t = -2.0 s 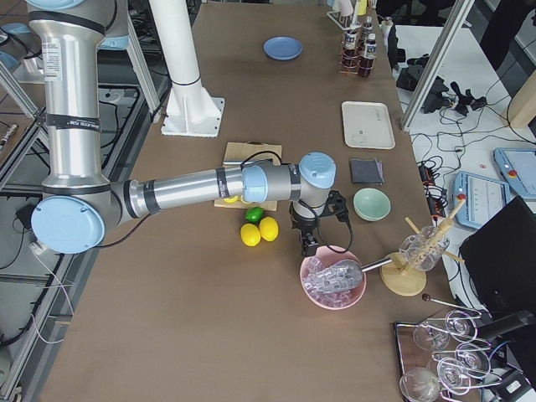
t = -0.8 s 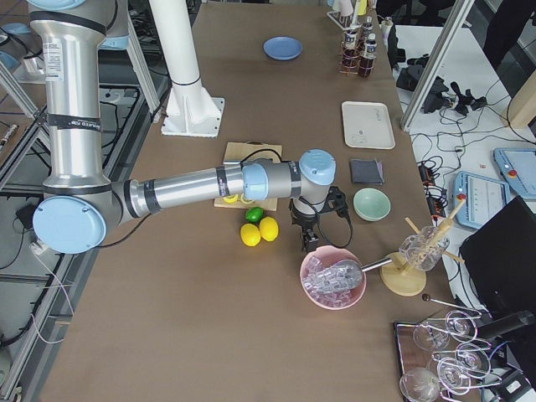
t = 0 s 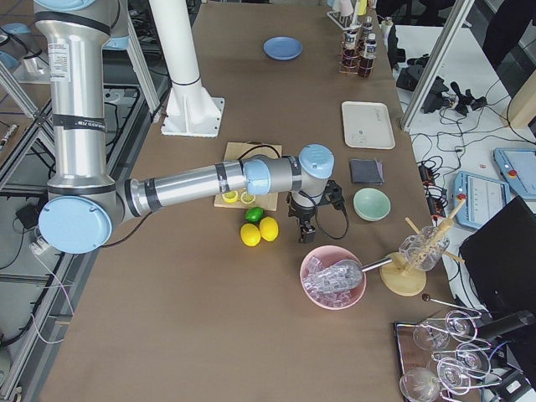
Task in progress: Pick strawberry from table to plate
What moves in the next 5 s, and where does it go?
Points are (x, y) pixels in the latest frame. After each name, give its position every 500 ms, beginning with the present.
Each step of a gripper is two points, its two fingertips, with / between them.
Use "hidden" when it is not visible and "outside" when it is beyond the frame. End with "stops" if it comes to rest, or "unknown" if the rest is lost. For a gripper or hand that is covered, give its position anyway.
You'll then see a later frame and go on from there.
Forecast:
blue plate: (283, 48) (283, 48) (283, 48) (283, 48) (283, 48) (283, 48) (284, 48) (286, 50) (289, 51) (291, 63) (293, 76)
robot's left gripper: outside outside/(284, 0) (289, 7)/(287, 13) (289, 23)/(287, 29) (286, 33)/(284, 38) (285, 36)/(283, 40) (284, 38)/(283, 41) (284, 40)/(283, 41) (286, 41)/(286, 41) (292, 49)/(292, 49) (289, 68)/(289, 68)
robot's right gripper: (292, 216)/(301, 240) (291, 215)/(300, 239) (292, 211)/(300, 235) (292, 210)/(300, 234) (292, 209)/(300, 233) (292, 208)/(299, 232) (292, 208)/(299, 232) (293, 206)/(300, 230) (303, 180)/(310, 202) (311, 165)/(318, 184) (316, 173)/(322, 190)

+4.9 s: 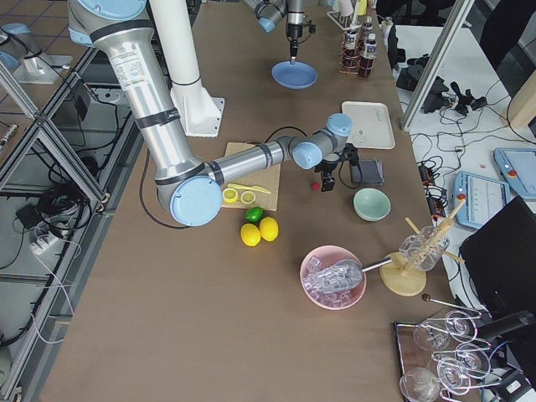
blue plate: (294, 75) (289, 83) (284, 92) (281, 100) (279, 107) (280, 113) (281, 119) stops
red strawberry: (315, 186) (315, 186) (315, 186) (315, 185) (310, 173) (301, 150) (291, 127) (284, 124) (278, 120) (273, 117) (273, 117)
robot's left gripper: (290, 65)/(290, 65) (285, 75)/(285, 75) (279, 82)/(279, 83) (276, 87)/(276, 88) (276, 95)/(276, 95) (275, 102)/(275, 103) (277, 105)/(277, 106) (284, 92)/(287, 97) (292, 76)/(295, 80) (295, 71)/(297, 76) (296, 63)/(298, 67)
robot's right gripper: (316, 172)/(322, 190) (314, 175)/(319, 191) (313, 178)/(317, 191) (313, 182)/(315, 188) (316, 171)/(318, 177) (310, 145)/(311, 151) (290, 123)/(291, 130) (277, 116)/(278, 122) (271, 117)/(272, 122) (274, 114)/(274, 121) (288, 110)/(287, 127)

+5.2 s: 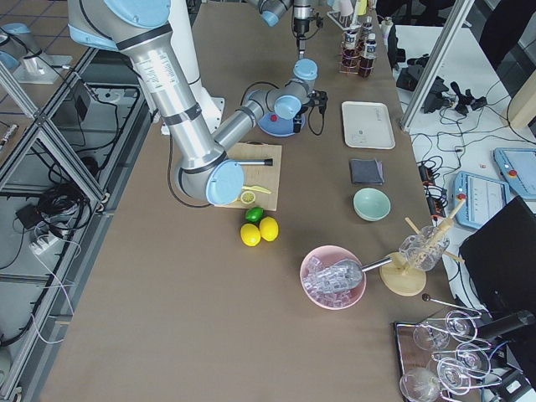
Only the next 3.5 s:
robot's left gripper: (297, 56)/(299, 60) (301, 34)/(301, 38) (298, 19)/(296, 22) (294, 9)/(292, 13) outside outside stops
robot's right gripper: (295, 114)/(295, 132) (314, 140)/(317, 160) (323, 192)/(332, 217) (318, 235)/(328, 264) (313, 243)/(323, 272) stops

